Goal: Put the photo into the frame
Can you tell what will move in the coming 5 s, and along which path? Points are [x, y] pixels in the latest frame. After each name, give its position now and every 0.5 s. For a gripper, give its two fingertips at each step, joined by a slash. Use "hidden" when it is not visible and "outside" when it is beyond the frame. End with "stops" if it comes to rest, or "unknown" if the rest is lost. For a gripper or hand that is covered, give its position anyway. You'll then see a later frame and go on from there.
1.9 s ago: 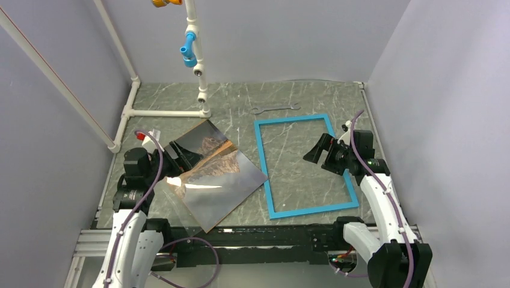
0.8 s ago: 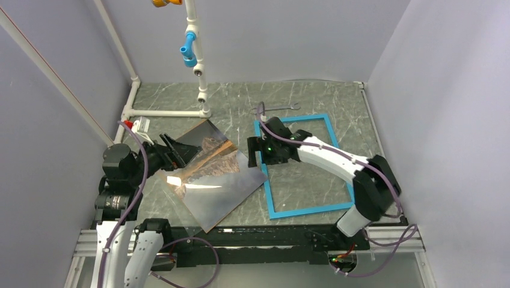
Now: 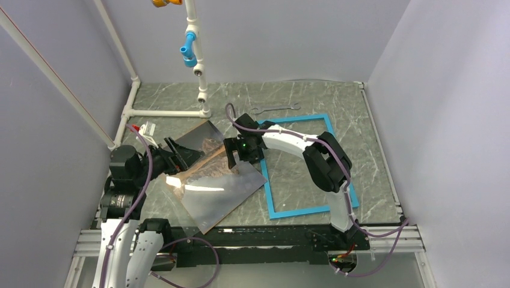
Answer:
blue and wood picture frame: [302, 163] [302, 163] [302, 163] [302, 163] [302, 163] [304, 161] [304, 148] [306, 148] [309, 149] [306, 144] [300, 141]
robot's left gripper: [190, 155]/[203, 151] [190, 156]/[203, 152] [190, 158]/[203, 154] [191, 160]/[204, 155] [192, 160]/[205, 155] [197, 161]/[210, 157] [231, 167]/[245, 166] [269, 166]/[278, 167] [276, 166]/[279, 167] [275, 163]/[279, 163] [269, 159]/[273, 160]
robot's right gripper: [229, 168]/[249, 164] [234, 173]/[255, 167] [253, 157]/[275, 153] [258, 166]/[269, 163] [261, 167]/[268, 165] [265, 165]/[268, 165] [264, 145]/[267, 145] [269, 138]/[272, 138] [270, 137]/[278, 139] [266, 127]/[288, 131] [260, 120]/[280, 123]

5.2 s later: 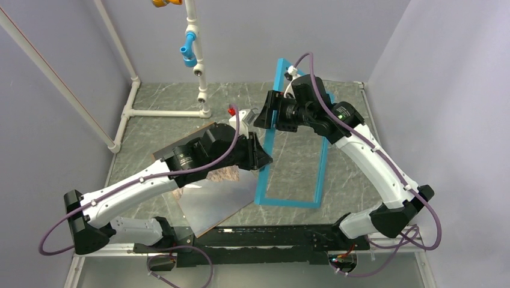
blue and wood picture frame: [297, 141] [295, 136] [288, 135] [282, 132] [277, 125] [272, 120] [272, 118] [274, 117] [277, 117] [286, 118] [296, 118]
robot's left gripper: [267, 158]/[272, 159] [258, 152]/[277, 157] [259, 153]/[267, 157] [273, 155]/[274, 157] [275, 156]/[275, 156] [278, 155]/[279, 155] [282, 153]/[282, 153] [286, 152]/[287, 152] [283, 151]/[292, 153] [268, 149]/[284, 156] [254, 151]/[272, 157]
robot's right gripper: [255, 123]/[271, 125] [261, 124]/[265, 124] [262, 117]/[265, 119] [261, 116]/[263, 117] [261, 112]/[265, 115] [262, 109]/[273, 115] [266, 115]/[284, 119] [273, 122]/[287, 123] [283, 122]/[289, 122] [297, 117]/[303, 118] [313, 115]/[318, 116]

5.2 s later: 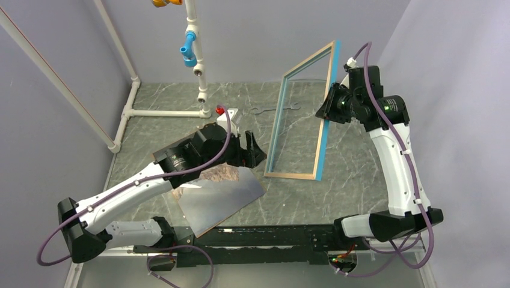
blue and wood picture frame: [301, 119] [306, 127] [304, 125] [303, 123] [302, 123] [305, 127] [305, 133] [296, 152] [293, 156] [289, 155] [283, 153]
robot's left gripper: [246, 151]/[266, 155] [247, 170]/[265, 173] [250, 170]/[268, 172] [246, 168]/[262, 168] [261, 162]/[268, 163] [266, 167]/[269, 166] [263, 171]/[266, 171] [252, 184]/[255, 183] [250, 187]/[253, 187] [247, 187]/[251, 187] [239, 182]/[243, 181]
robot's right gripper: [318, 115]/[323, 116] [329, 124]/[335, 126] [342, 136]/[348, 136] [341, 132]/[347, 132] [342, 131]/[348, 130] [329, 135]/[352, 133] [325, 139]/[351, 139] [315, 157]/[339, 160] [311, 163]/[334, 166] [315, 160]/[337, 162] [316, 152]/[339, 156]

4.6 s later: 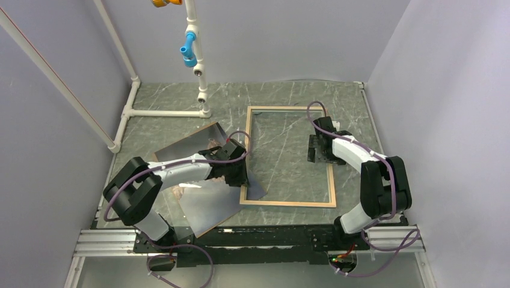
blue and wood picture frame: [288, 154] [281, 152] [302, 158] [310, 153] [314, 154] stops
robot's left gripper: [245, 185]/[248, 184] [240, 184]/[244, 183] [259, 185]/[263, 184] [272, 183]/[276, 182] [265, 178]/[286, 175] [236, 161]/[254, 156] [213, 151]/[230, 147] [215, 154]/[233, 149] [225, 160]/[245, 156] [219, 175]/[238, 169] [202, 179]/[224, 173]
robot's right gripper: [316, 161]/[338, 163] [316, 144]/[340, 150] [315, 134]/[338, 141] [309, 136]/[332, 143] [305, 148]/[327, 154] [280, 168]/[301, 168] [269, 179]/[284, 178] [275, 183]/[279, 183] [273, 184]/[282, 184] [269, 179]/[283, 178] [260, 173]/[280, 172]

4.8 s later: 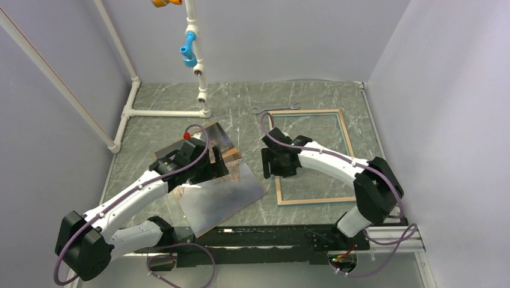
robot's left gripper: [207, 178]/[227, 172] [194, 183]/[216, 176] [176, 187]/[196, 175] [173, 192]/[192, 179] [165, 173]/[184, 160] [160, 174]/[180, 160] [166, 179]/[186, 165] [176, 196]/[195, 182] [174, 205]/[193, 191] stops
robot's right gripper: [266, 177]/[283, 176] [249, 176]/[267, 175] [236, 187]/[253, 185] [231, 195]/[248, 189] [228, 225]/[244, 216] [231, 212]/[249, 208] [243, 189]/[261, 188] [246, 171]/[264, 171] [241, 173]/[258, 172] [239, 175]/[256, 174] [237, 175]/[252, 175]

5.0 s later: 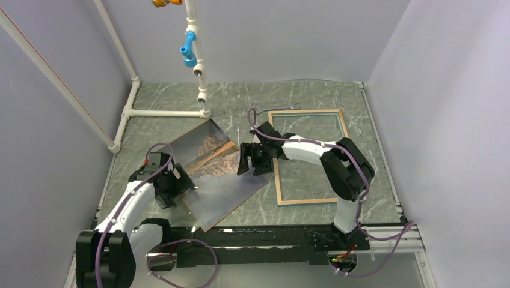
clear plastic sheet: [208, 174] [209, 174] [215, 172] [224, 171] [229, 170] [233, 169] [236, 168] [244, 166] [252, 158] [265, 147] [283, 130]
robot's left gripper: [176, 203]/[194, 188] [176, 201]/[194, 188] [186, 199]/[205, 187] [207, 191]/[227, 185] [208, 190]/[229, 183] [203, 188]/[222, 178] [208, 187]/[225, 178] [209, 186]/[226, 177] [209, 186]/[226, 177] [207, 180]/[224, 173] [226, 176]/[245, 173]
robot's right gripper: [237, 175]/[252, 175] [240, 178]/[254, 180] [250, 189]/[265, 191] [266, 189]/[283, 190] [282, 186]/[301, 189] [280, 162]/[294, 168] [270, 160]/[279, 166] [266, 158]/[271, 162] [270, 162]/[272, 163] [278, 151]/[278, 151] [301, 130]/[302, 130]

